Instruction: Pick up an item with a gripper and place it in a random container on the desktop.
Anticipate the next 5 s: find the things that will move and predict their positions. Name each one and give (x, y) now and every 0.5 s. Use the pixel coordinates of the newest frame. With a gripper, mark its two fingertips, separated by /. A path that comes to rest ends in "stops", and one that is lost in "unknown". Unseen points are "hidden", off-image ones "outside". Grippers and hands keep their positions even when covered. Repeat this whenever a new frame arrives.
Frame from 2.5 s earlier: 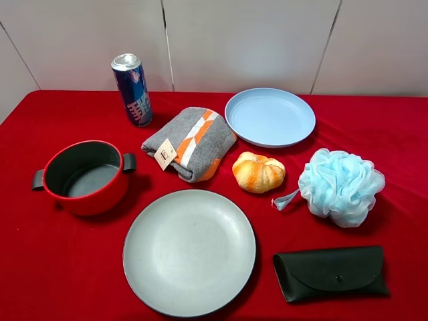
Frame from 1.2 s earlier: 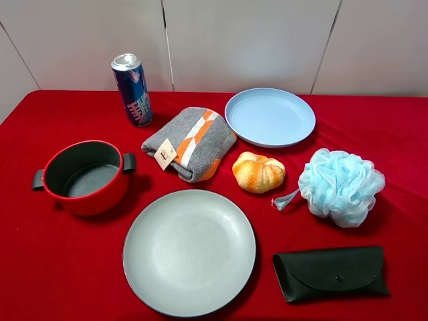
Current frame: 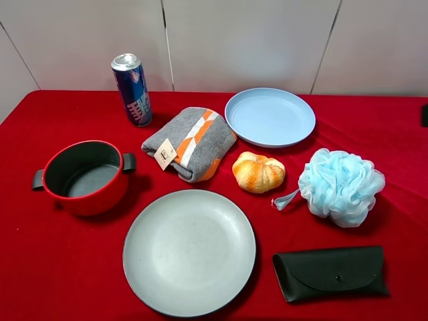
light blue bath pouf: (341, 188) (341, 188) (341, 188) (341, 188) (341, 189) (340, 193) (340, 196) (339, 198) (339, 198) (347, 189) (348, 172)
black robot gripper: (423, 125)/(427, 127) (363, 131)/(427, 126) (328, 152)/(391, 147) (319, 164)/(378, 156) (315, 176)/(367, 168) (311, 192)/(362, 183) (311, 202)/(360, 189) (324, 196)/(344, 191) (324, 196)/(344, 191) (336, 184)/(352, 178) (340, 165)/(355, 159)

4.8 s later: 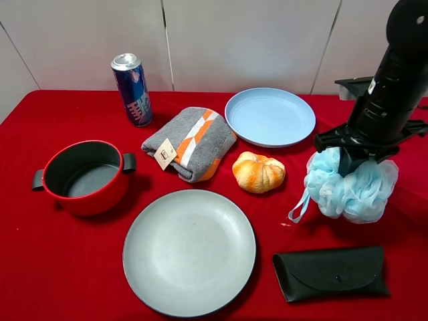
light blue bath pouf: (351, 183) (344, 156) (336, 128) (329, 101) (308, 86) (289, 81) (279, 87) (275, 91) (269, 104) stops
black robot gripper: (342, 177)/(357, 170) (335, 148)/(351, 143) (328, 120)/(346, 115) (321, 91)/(340, 88) (302, 77)/(319, 75) (284, 73)/(299, 73) (274, 79)/(289, 79) (268, 83)/(287, 84) (257, 86)/(298, 88) (263, 79)/(307, 80) (270, 72)/(317, 72)

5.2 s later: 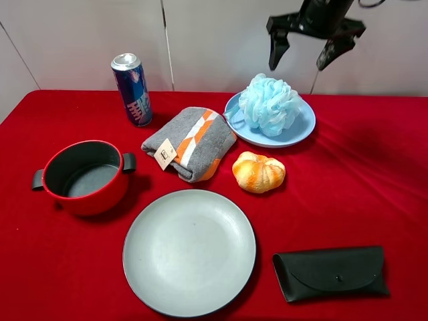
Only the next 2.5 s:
black robot gripper: (272, 70)/(320, 70) (294, 39)/(349, 38) (343, 71)/(410, 67) outside outside outside

